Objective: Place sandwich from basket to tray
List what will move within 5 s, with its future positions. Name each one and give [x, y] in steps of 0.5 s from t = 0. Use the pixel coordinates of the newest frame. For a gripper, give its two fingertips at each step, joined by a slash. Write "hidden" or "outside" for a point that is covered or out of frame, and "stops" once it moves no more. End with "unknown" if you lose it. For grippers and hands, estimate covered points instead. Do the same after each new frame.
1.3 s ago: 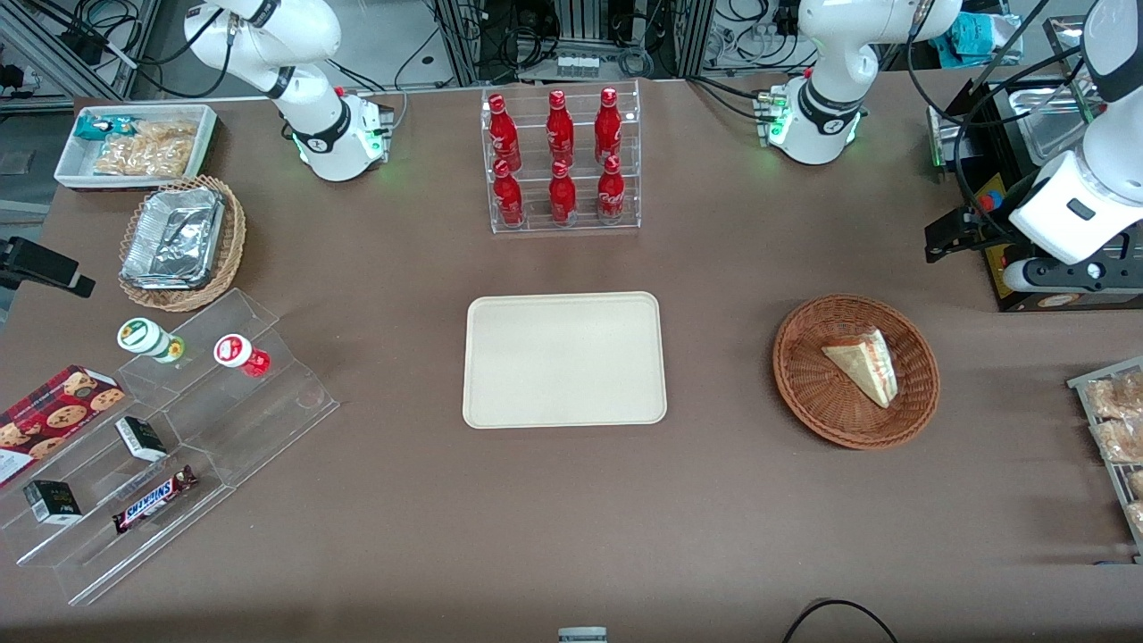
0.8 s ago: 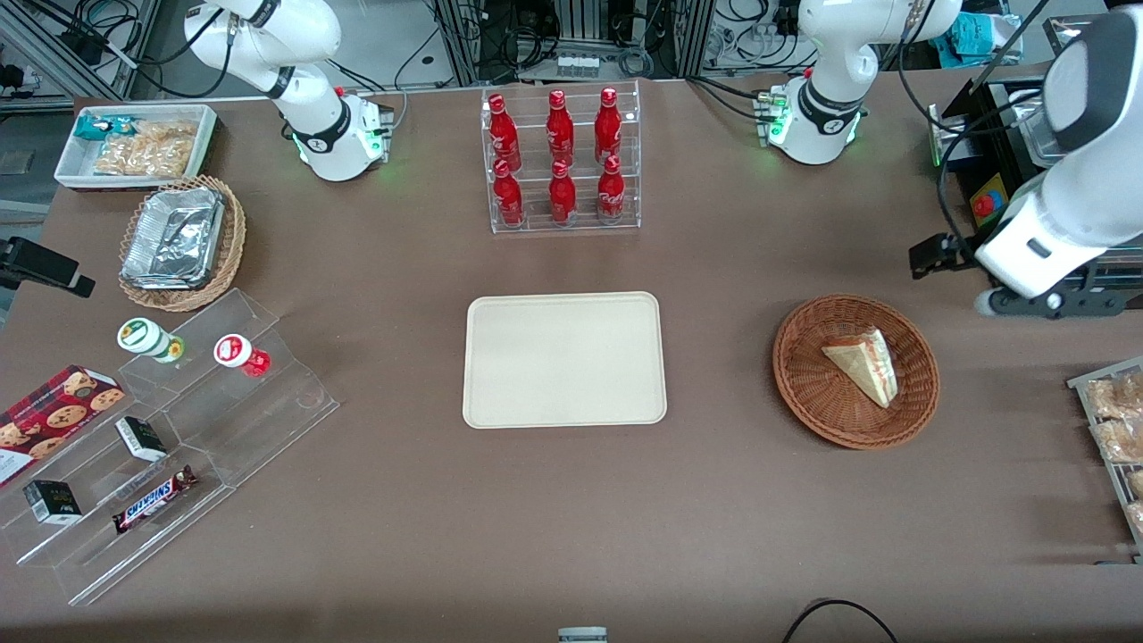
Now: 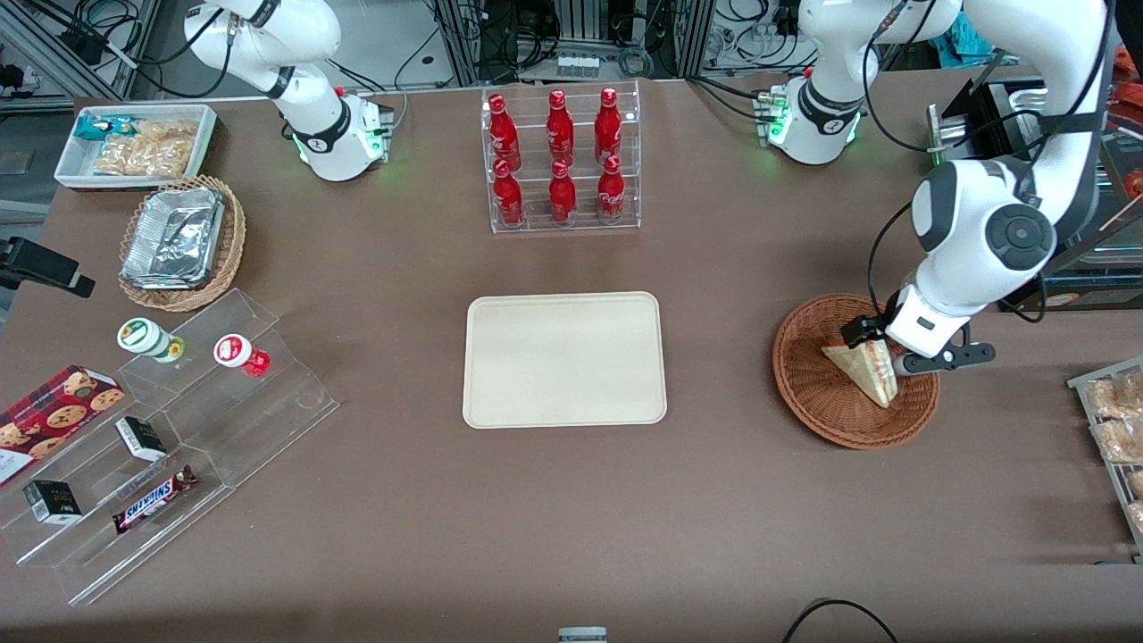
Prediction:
triangular sandwich: [864, 364] [864, 364] [864, 364] [866, 367] [851, 365] [780, 361] [659, 364] [600, 356] [568, 350] stops
gripper: [851, 344]/[902, 335] [855, 350]/[895, 325] [866, 362]/[895, 327] [856, 364]/[874, 336] [867, 358]/[875, 345] [783, 349]/[791, 345] [651, 345]/[659, 342] [581, 334]/[589, 332] [563, 332]/[570, 330] [561, 339]/[574, 336] [535, 343]/[582, 331]

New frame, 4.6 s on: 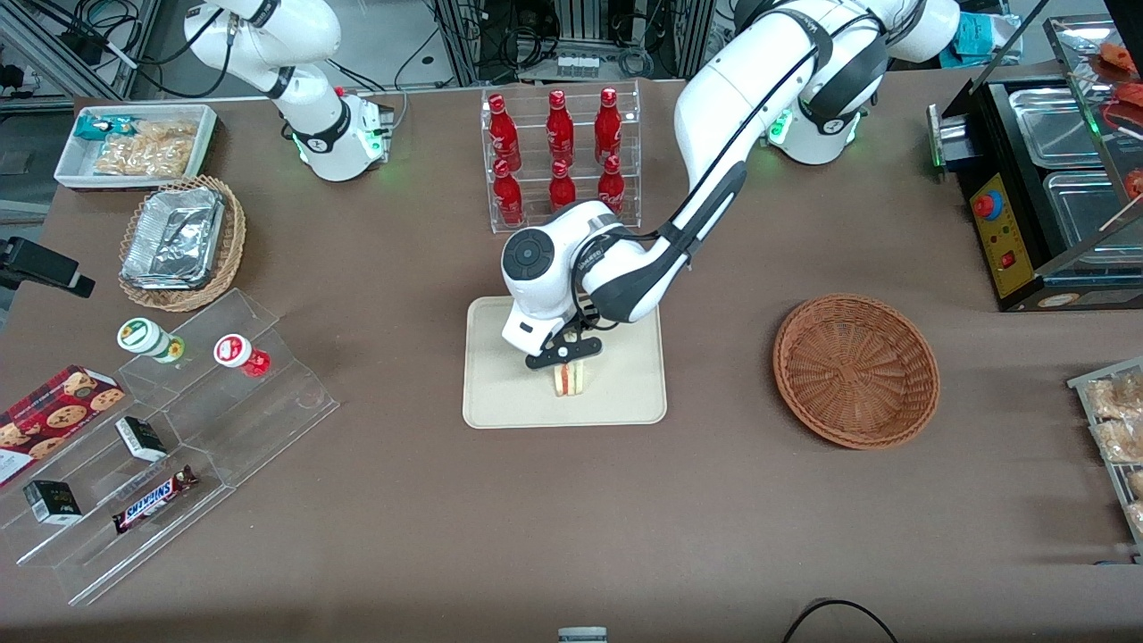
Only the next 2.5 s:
gripper: [556, 341]/[578, 335] [542, 340]/[591, 325] [647, 352]/[696, 328] [737, 313]/[792, 295] [834, 263]/[896, 254] [909, 253]/[977, 250]

